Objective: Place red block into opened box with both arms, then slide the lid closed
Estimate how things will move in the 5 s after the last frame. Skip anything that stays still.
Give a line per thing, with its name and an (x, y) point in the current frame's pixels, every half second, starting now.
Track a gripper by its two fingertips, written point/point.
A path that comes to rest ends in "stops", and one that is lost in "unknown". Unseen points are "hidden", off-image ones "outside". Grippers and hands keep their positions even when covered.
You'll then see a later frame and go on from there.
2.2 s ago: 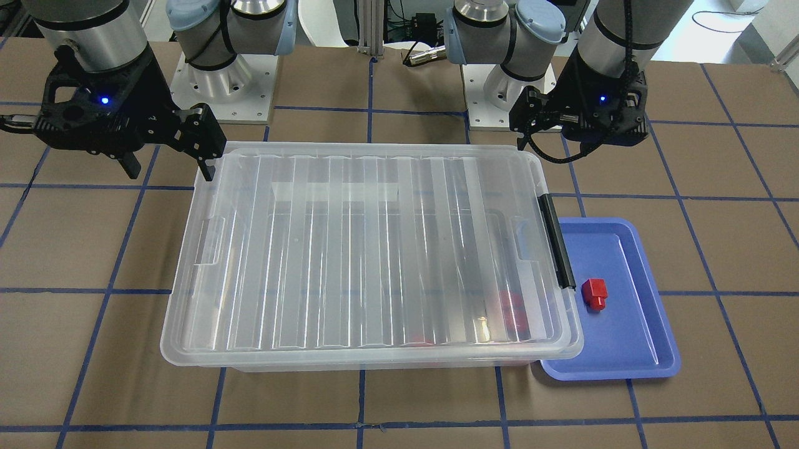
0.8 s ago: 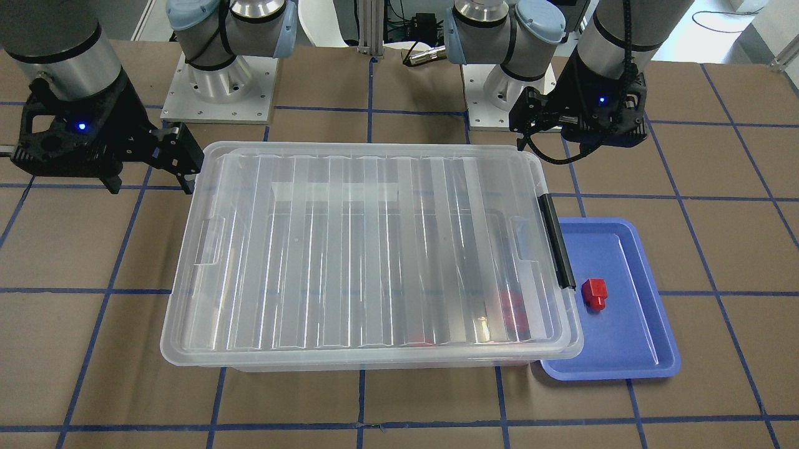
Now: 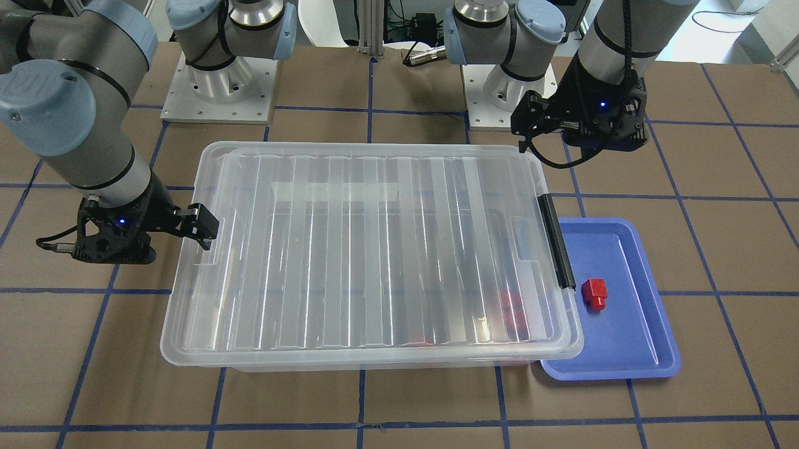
clear plastic lid: (366, 248) (366, 248) (364, 248) (324, 248) (285, 247) (246, 244) (238, 244) (232, 244) stops
red block: (595, 294) (595, 294) (595, 294) (595, 294) (595, 294) (595, 294) (597, 296) (598, 298) (617, 300) (632, 292) (602, 263)
robot's left gripper: (580, 155)/(523, 150) (633, 172)/(577, 171) (668, 206)/(616, 203) (662, 249)/(613, 245) (645, 276)/(600, 273) (628, 288)/(587, 287) (618, 290)/(579, 290) (601, 292)/(584, 292) (617, 300)/(600, 300) (652, 285)/(633, 284) (606, 255)/(584, 255)
robot's right gripper: (206, 243)/(151, 242) (206, 249)/(150, 249) (179, 255)/(122, 256) (137, 255)/(80, 257) (102, 250)/(43, 255) (72, 245)/(12, 251) (68, 245)/(7, 251) (54, 241)/outside (43, 227)/outside (19, 157)/outside (76, 148)/(4, 149)

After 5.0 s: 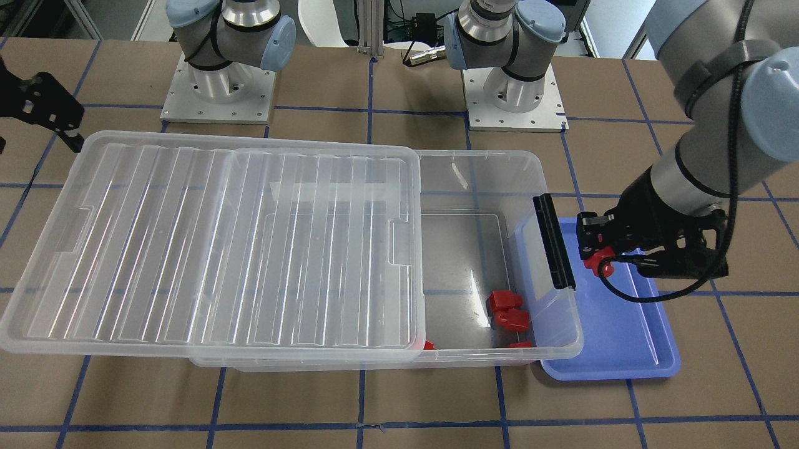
red block: (601, 262) (559, 263) (517, 265) (488, 268) (474, 273) (471, 277) stops
robot's left gripper: (602, 255)/(581, 254) (533, 245)/(512, 245) (507, 254)/(489, 254) (490, 261)/(473, 261) (481, 269)/(464, 268) (478, 277)/(462, 277) (482, 276)/(454, 276) (499, 274)/(454, 273) (524, 243)/(472, 241) (547, 174)/(489, 171) (551, 152)/(495, 150)
robot's right gripper: (81, 148)/(9, 149) (173, 165)/(105, 161) (195, 170)/(129, 164) (196, 172)/(129, 166) (195, 172)/(128, 166) (195, 172)/(127, 166) (195, 172)/(127, 166) (195, 172)/(127, 166) (195, 172)/(127, 166) (165, 177)/(95, 173) (37, 187)/outside

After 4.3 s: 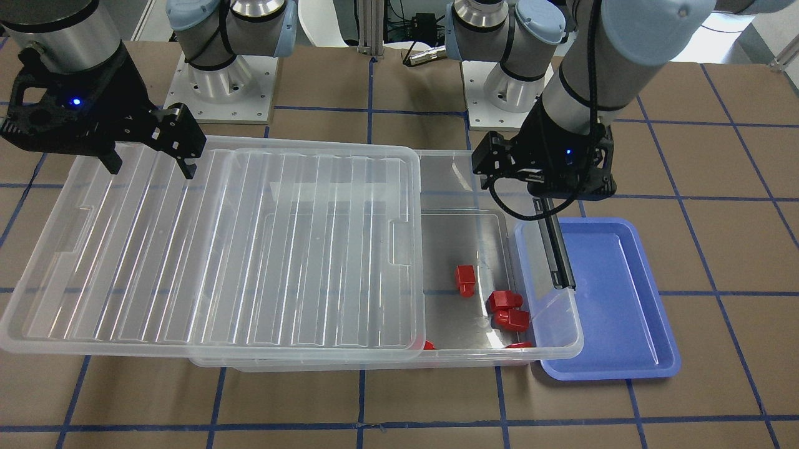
clear plastic lid: (228, 244) (228, 244) (228, 244) (228, 244) (246, 245) (265, 246) (292, 246) (321, 247) (351, 248) (364, 248) (366, 248)
robot's left gripper: (542, 194)/(484, 190) (548, 155)/(491, 152) (560, 153)/(505, 152) (565, 149)/(510, 149) (567, 149)/(511, 148) (569, 149)/(513, 148) (578, 150)/(523, 150) (578, 150)/(523, 150) (578, 152)/(523, 152) stops
robot's right gripper: (189, 173)/(121, 168) (72, 181)/(0, 179) (21, 212)/outside (36, 226)/outside (51, 228)/outside (79, 230)/(22, 235) (120, 237)/(63, 241) (156, 243)/(99, 247) (174, 242)/(117, 249) (182, 244)/(125, 251) (154, 232)/(90, 240)

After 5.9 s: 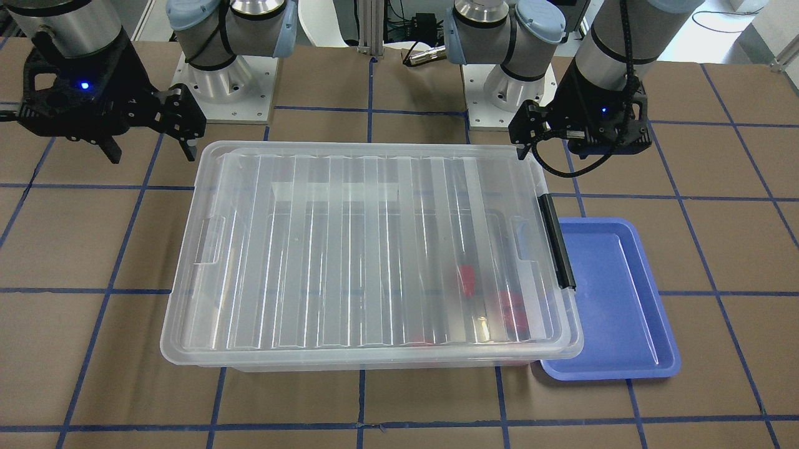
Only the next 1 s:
robot's right gripper: (187, 157)/(118, 159) (204, 157)/(136, 158) (205, 158)/(137, 158)

